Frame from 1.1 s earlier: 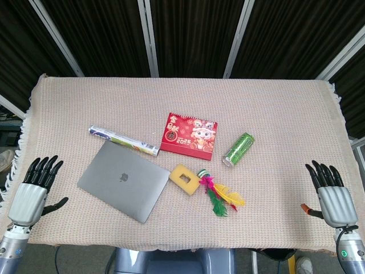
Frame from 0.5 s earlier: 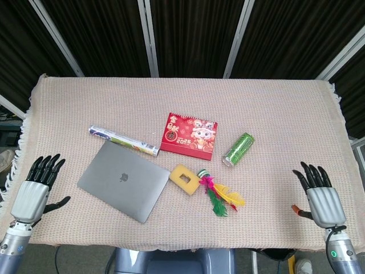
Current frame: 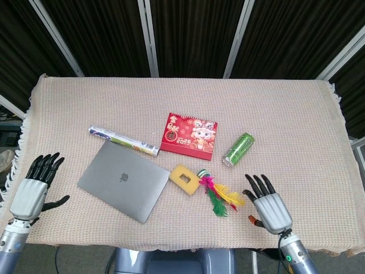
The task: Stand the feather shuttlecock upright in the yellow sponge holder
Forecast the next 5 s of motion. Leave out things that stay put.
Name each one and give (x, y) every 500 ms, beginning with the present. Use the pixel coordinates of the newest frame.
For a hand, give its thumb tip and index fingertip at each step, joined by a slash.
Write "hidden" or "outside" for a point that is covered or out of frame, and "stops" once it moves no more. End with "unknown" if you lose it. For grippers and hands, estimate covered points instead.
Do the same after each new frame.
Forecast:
colorful feather shuttlecock: (220, 194) (220, 194) (220, 193) (218, 192) (210, 190) (204, 185) (197, 179) (195, 171) (197, 162) stops
left robot hand: (69, 196)/(63, 158) (66, 195)/(59, 156) (67, 195)/(60, 156) (66, 196)/(58, 157) (63, 196)/(54, 157) (60, 195)/(49, 155) (59, 192)/(47, 152) (59, 190)/(47, 150) (60, 188)/(49, 149) (61, 190)/(51, 151) (62, 194)/(53, 154)
right robot hand: (249, 217)/(244, 192) (234, 213)/(226, 189) (233, 205)/(230, 188) (236, 201)/(232, 187) (221, 198)/(217, 186) (204, 185)/(200, 175) (189, 171)/(185, 162) (184, 154)/(180, 145) (186, 134)/(181, 122) (198, 126)/(189, 103) (243, 137)/(237, 101)

